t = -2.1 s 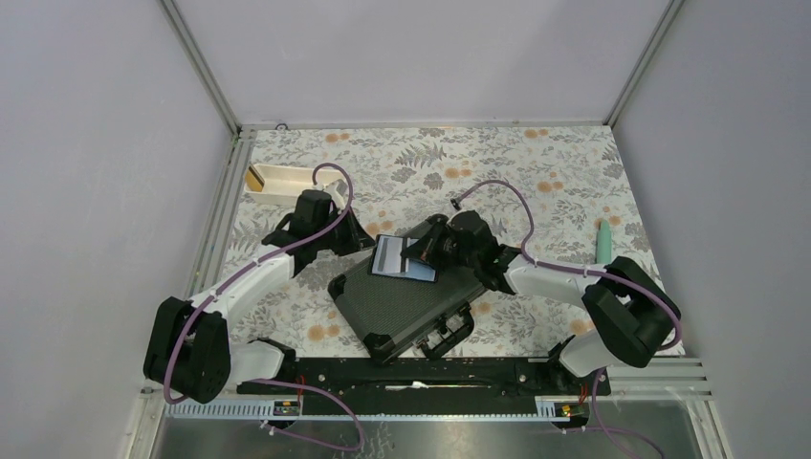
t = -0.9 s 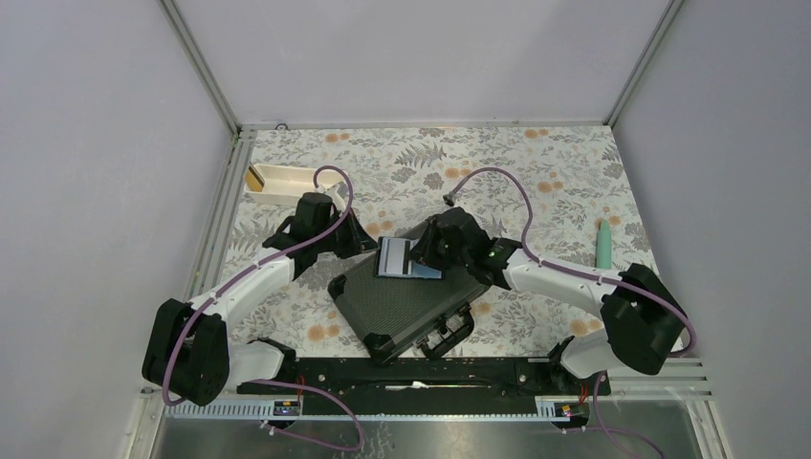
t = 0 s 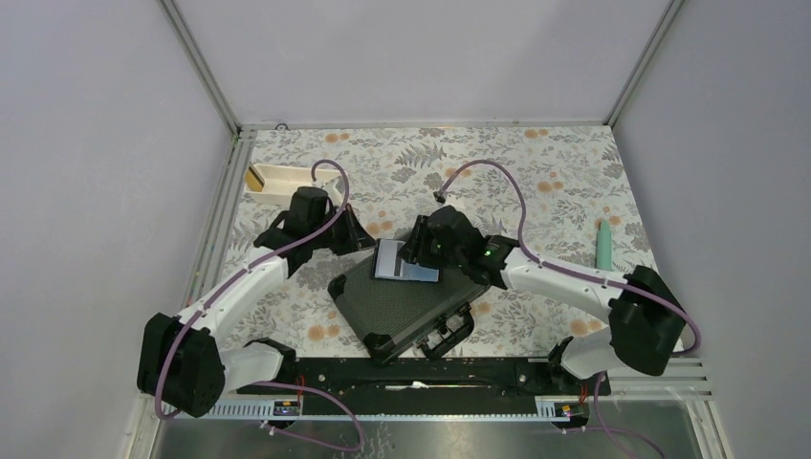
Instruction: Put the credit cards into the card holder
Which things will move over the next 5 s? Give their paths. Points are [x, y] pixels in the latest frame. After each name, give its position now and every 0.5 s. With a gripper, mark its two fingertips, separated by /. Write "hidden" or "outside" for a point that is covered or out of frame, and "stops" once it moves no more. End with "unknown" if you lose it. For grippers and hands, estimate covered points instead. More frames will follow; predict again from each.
black card holder: [407, 261] [408, 261] [408, 261] [409, 261] [409, 261] [411, 261] [422, 264] [423, 266] [412, 264] stops
silver card with black stripe: [392, 260] [394, 260] [394, 260] [394, 260] [394, 260] [396, 260] [414, 260] hidden hidden hidden hidden
robot's left gripper: [375, 243]/[375, 242] [368, 243]/[381, 241] [365, 245]/[388, 239] [377, 244]/[392, 239] [377, 248]/[393, 243] [383, 245]/[393, 243] [406, 248]/[416, 246] [427, 253]/[439, 251] [386, 235]/[401, 231] [341, 239]/[357, 231] [349, 251]/[365, 245]
robot's right gripper: [399, 253]/[411, 255] [448, 228]/[469, 233] [449, 255]/[463, 258] [450, 258]/[457, 259] stops

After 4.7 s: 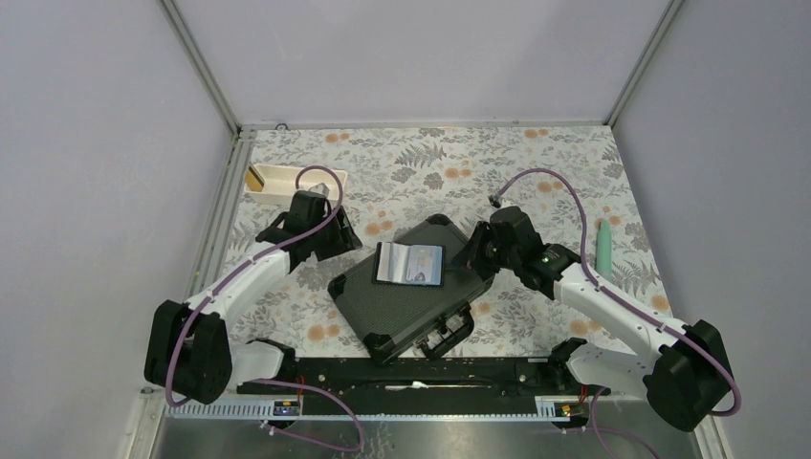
black card holder: [409, 264] [410, 264] [410, 264] [415, 263] [424, 263] [429, 263] [430, 264] [432, 262] [427, 257] [419, 257] [417, 262]
robot's left gripper: [343, 250]/[360, 243] [357, 250]/[374, 245] [359, 252]/[376, 247] [365, 247]/[382, 243] [386, 247]/[402, 245] [404, 259]/[418, 258] [415, 260]/[426, 258] [425, 256]/[426, 256] [416, 247]/[417, 247] [406, 253]/[407, 254] [405, 257]/[405, 257]
robot's right gripper: [455, 260]/[456, 260] [455, 260]/[456, 260] [455, 260]/[456, 260] [456, 260]/[456, 260] [456, 260]/[457, 260] [456, 261]/[457, 261] [456, 263]/[456, 263] [457, 263]/[458, 263] [452, 246]/[472, 251] [436, 250]/[449, 244] [424, 252]/[429, 248]

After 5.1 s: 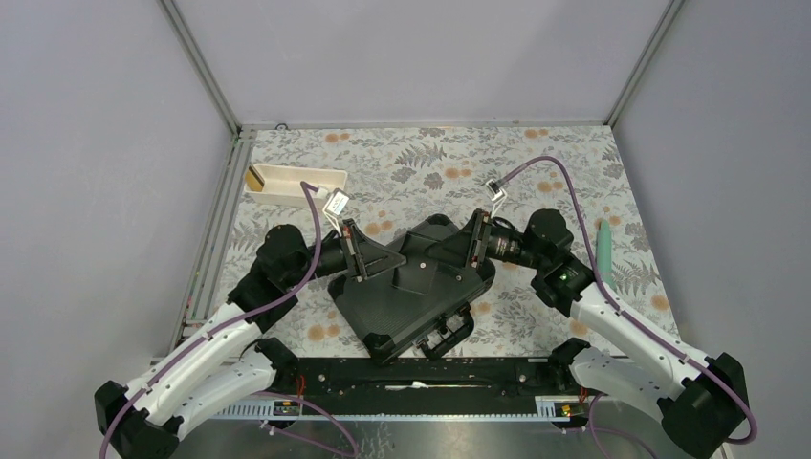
black card holder: [417, 262] [416, 261] [416, 269] [416, 274] [411, 269] [404, 262] [402, 262] stops
robot's left gripper: [405, 257]/[405, 257] [403, 256]/[414, 267] [408, 271]/[409, 277] [412, 273]/[413, 277] [409, 270]/[410, 271] [402, 263]/[403, 263] [400, 262]/[401, 263] [398, 262]/[400, 263] [396, 262]/[398, 262] stops
robot's right gripper: [425, 251]/[428, 248] [426, 249]/[426, 249] [426, 256]/[426, 256] [424, 261]/[424, 261] [425, 267]/[428, 260] [443, 266]/[449, 260] [447, 262]/[448, 261] [446, 262]/[446, 262] [429, 260]/[429, 260] [412, 261]/[412, 261] [409, 261]/[409, 261]

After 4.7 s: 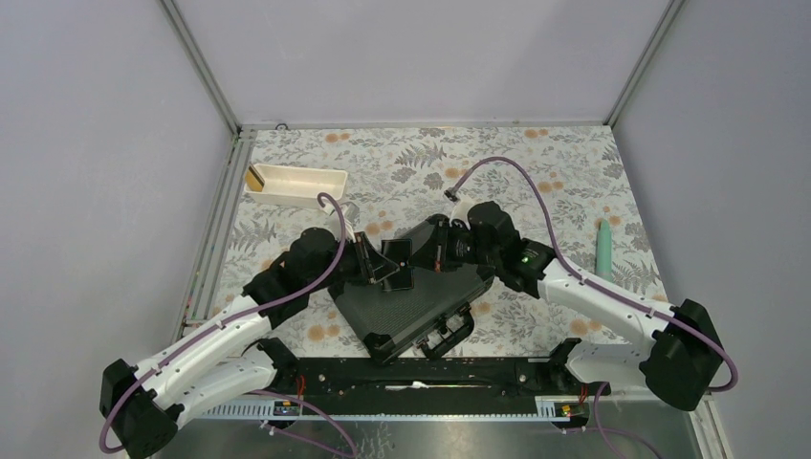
robot's right gripper: [410, 261]/[410, 261] [409, 263]/[409, 263] [406, 266]/[406, 266] [405, 268]/[405, 268] [402, 270]/[402, 270] [399, 271]/[399, 271] [395, 271]/[395, 271] [394, 272]/[394, 272] [390, 271]/[390, 271] [396, 261]/[415, 259] [414, 261]/[430, 256]

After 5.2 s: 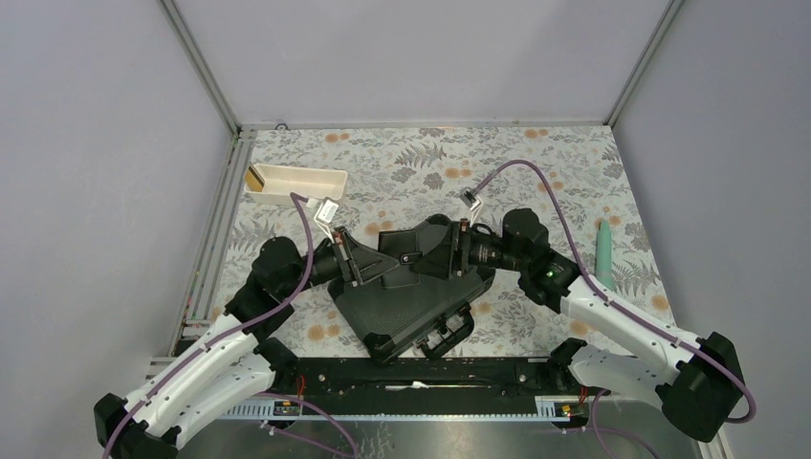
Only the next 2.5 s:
black card holder: [399, 259] [434, 232] [491, 221] [526, 235] [526, 250] [528, 252]
robot's left gripper: [397, 259]/[399, 260] [392, 257]/[404, 266] [314, 229]/[341, 224] [288, 236]/[321, 227] [275, 238]/[310, 228] [254, 231]/[291, 220]
robot's right gripper: [412, 266]/[421, 261] [415, 260]/[415, 260] [516, 215]/[516, 215] [531, 241]/[531, 241] [527, 235]/[550, 253] [543, 212]/[573, 224]

